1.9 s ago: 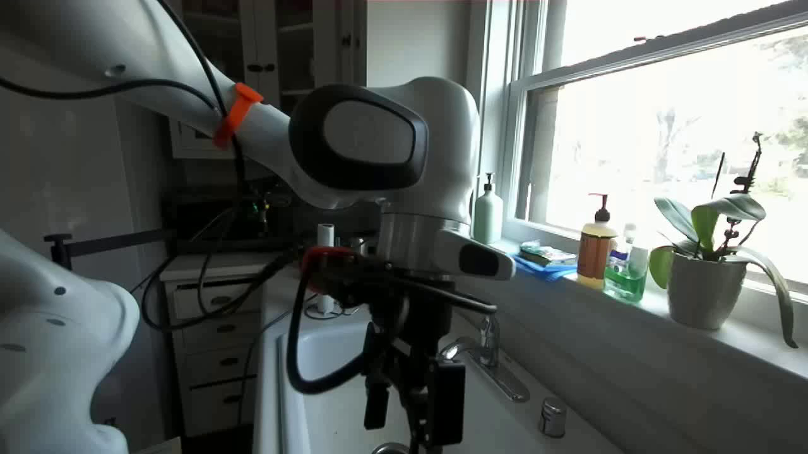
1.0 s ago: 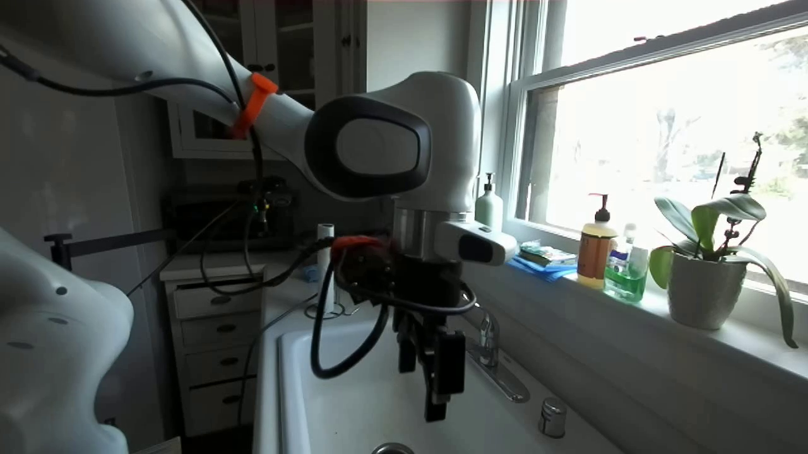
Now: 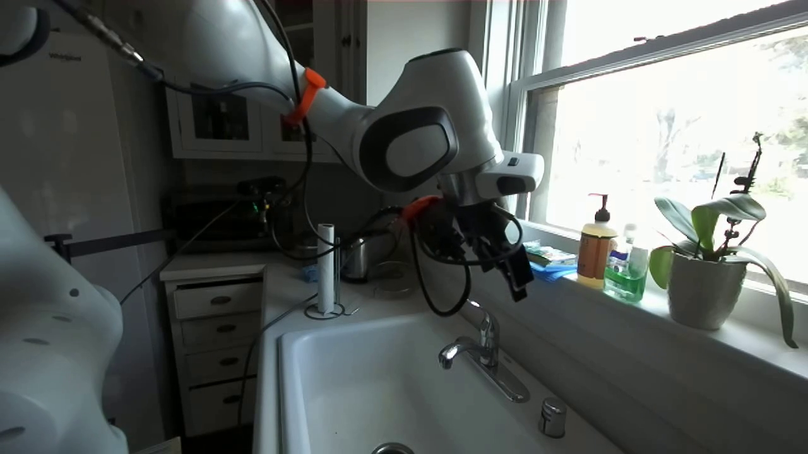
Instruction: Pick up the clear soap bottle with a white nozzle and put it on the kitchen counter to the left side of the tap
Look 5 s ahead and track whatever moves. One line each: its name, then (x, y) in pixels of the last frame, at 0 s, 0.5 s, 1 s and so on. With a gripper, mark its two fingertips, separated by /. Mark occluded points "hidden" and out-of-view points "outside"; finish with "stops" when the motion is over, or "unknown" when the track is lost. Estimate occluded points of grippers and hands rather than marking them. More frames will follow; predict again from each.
clear soap bottle with white nozzle: (626, 267) (626, 267) (626, 267) (626, 267) (626, 267) (626, 267) (626, 267) (625, 263) (618, 258) (578, 256) (538, 253)
gripper: (519, 298)/(490, 271) (547, 260)/(515, 239) (588, 223)/(555, 209) (621, 199)/(587, 191) (650, 205)/(613, 197) (654, 213)/(620, 204) (643, 217)/(627, 212) (638, 215)/(631, 213) (635, 204)/(627, 202) (610, 188)/(601, 187) (553, 200)/(546, 198)

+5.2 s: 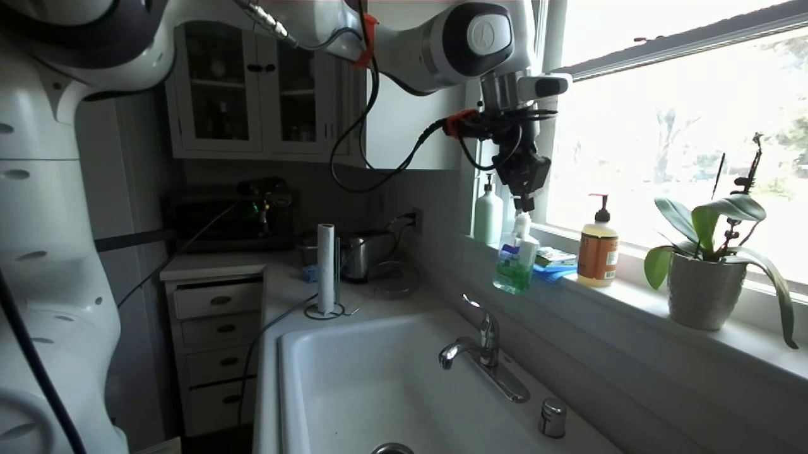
clear soap bottle with white nozzle: (516, 260) (473, 267) (451, 265) (447, 268) (437, 277) (436, 286) (438, 295) (440, 302) stops
gripper: (529, 211)/(523, 208) (486, 226)/(481, 222) (463, 228)/(459, 224) (463, 229)/(459, 226) (444, 245)/(440, 241) (446, 254)/(442, 251) (442, 266)/(438, 263) (443, 273)/(439, 270) (447, 274)/(443, 272) (449, 278)/(442, 274) (456, 271)/(437, 261)

